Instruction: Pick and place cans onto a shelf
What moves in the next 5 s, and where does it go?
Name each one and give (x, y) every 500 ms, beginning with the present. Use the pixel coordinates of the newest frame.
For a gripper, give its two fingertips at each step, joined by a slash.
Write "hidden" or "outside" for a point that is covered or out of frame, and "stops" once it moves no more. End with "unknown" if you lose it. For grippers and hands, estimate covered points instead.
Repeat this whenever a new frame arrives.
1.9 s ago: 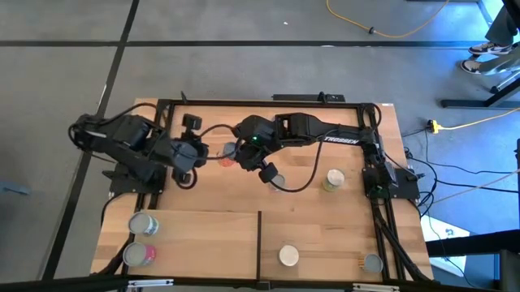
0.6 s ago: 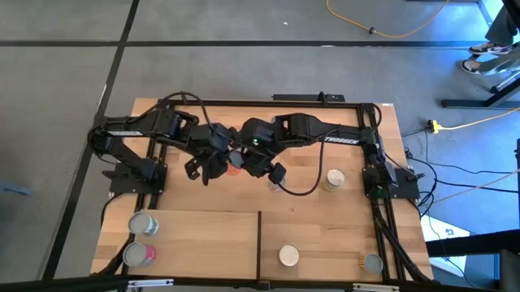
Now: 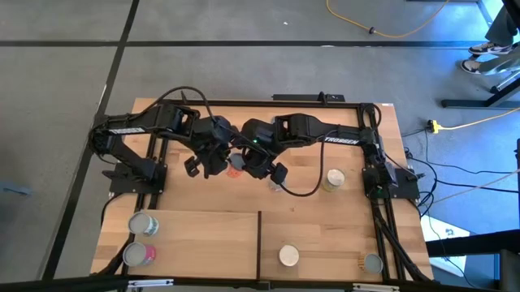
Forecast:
robot's left gripper: (231, 162)/(228, 164) (227, 151)/(225, 154) (220, 144)/(219, 148) (219, 143)/(218, 147) (212, 137)/(212, 141) (209, 138)/(208, 142) (203, 145)/(203, 148) (233, 166)/(231, 170) (237, 166)/(236, 169) stops
robot's right gripper: (245, 171)/(245, 170) (246, 159)/(246, 159) (238, 155)/(238, 154) (243, 164)/(243, 164) (243, 165)/(243, 164) (243, 168)/(243, 166) (247, 156)/(246, 153) (267, 140)/(267, 135) (279, 136)/(278, 131) stops

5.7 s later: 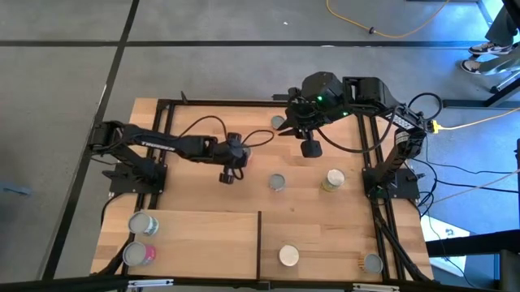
red-labelled can: (243, 158) hidden (206, 192) (189, 228) (178, 251) stops
robot's left gripper: (244, 160)/(244, 160) (232, 159)/(232, 159) (206, 198)/(206, 198) (179, 245)/(179, 245) (175, 261)/(175, 261) (176, 262)/(176, 263) (174, 264)/(174, 265) (174, 264)/(174, 266) (175, 263)/(174, 266) (177, 261)/(176, 264) (175, 252)/(175, 255)

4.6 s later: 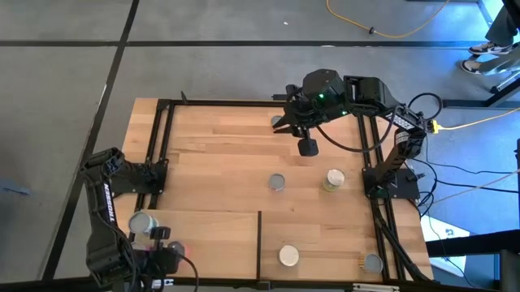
robot's left gripper: (175, 262)/(174, 265) (176, 249)/(176, 252) (190, 215)/(190, 218) (200, 181)/(199, 184) (203, 163)/(203, 166) (207, 162)/(207, 165) (213, 173)/(212, 175) (220, 170)/(219, 173) stops
robot's right gripper: (274, 133)/(273, 129) (286, 134)/(285, 129) (305, 145)/(303, 140) (327, 188)/(324, 184) (352, 212)/(350, 208) (384, 244)/(383, 240) (383, 264)/(380, 260) (376, 259)/(374, 255) (369, 259)/(367, 256) stops

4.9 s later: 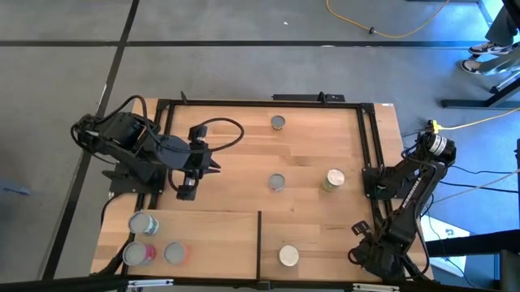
orange patterned can: hidden hidden hidden hidden (348, 249) (322, 225) (296, 200) (258, 169) (240, 149) (236, 158) (240, 167)
robot's left gripper: (220, 169)/(220, 171) (220, 169)/(220, 171) (221, 169)/(220, 171) (221, 169)/(221, 171) (221, 169)/(220, 171) (218, 171)/(217, 174) (213, 175)/(213, 178) (212, 175)/(211, 178) (204, 173)/(204, 175) stops
robot's right gripper: (370, 258)/(367, 255) (368, 257)/(365, 254) (367, 257)/(365, 254) (365, 255)/(364, 254) (355, 250)/(355, 250) (347, 233)/(347, 232) (308, 193)/(308, 192) (262, 161)/(262, 160) (245, 139)/(246, 139) (241, 152)/(241, 152) (244, 162)/(244, 162)

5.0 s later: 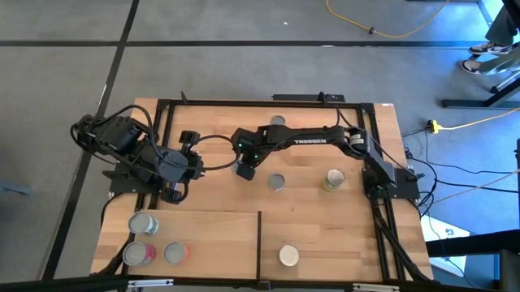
orange patterned can: (240, 167) (242, 168) (242, 168) (242, 168) (243, 169) (245, 170) (249, 174) stops
robot's right gripper: (244, 162)/(244, 162) (245, 163)/(246, 162) (245, 163)/(246, 162) (245, 163)/(246, 161) (245, 164)/(245, 163) (248, 167)/(249, 165) (256, 169)/(257, 168) (257, 169)/(257, 168) (252, 169)/(254, 167) (252, 161)/(253, 158) (285, 165)/(284, 162)

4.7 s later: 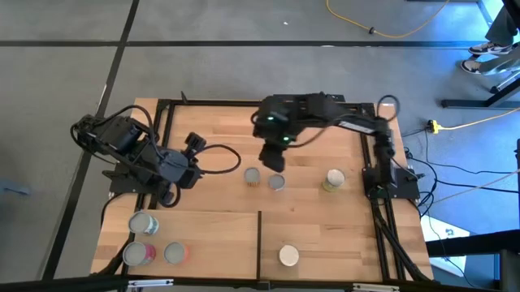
robot's left gripper: (204, 175)/(202, 177) (227, 174)/(226, 176) (245, 173)/(243, 174) (247, 180)/(246, 181) (249, 178)/(247, 179) (251, 177)/(250, 178) (246, 180)/(245, 181) (247, 180)/(246, 181) (248, 181)/(247, 182) (246, 172)/(246, 172) (235, 166)/(235, 166)
robot's right gripper: (260, 161)/(260, 158) (307, 159)/(306, 155) (341, 137)/(339, 133) (338, 140)/(336, 136) (334, 142)/(333, 138) stops

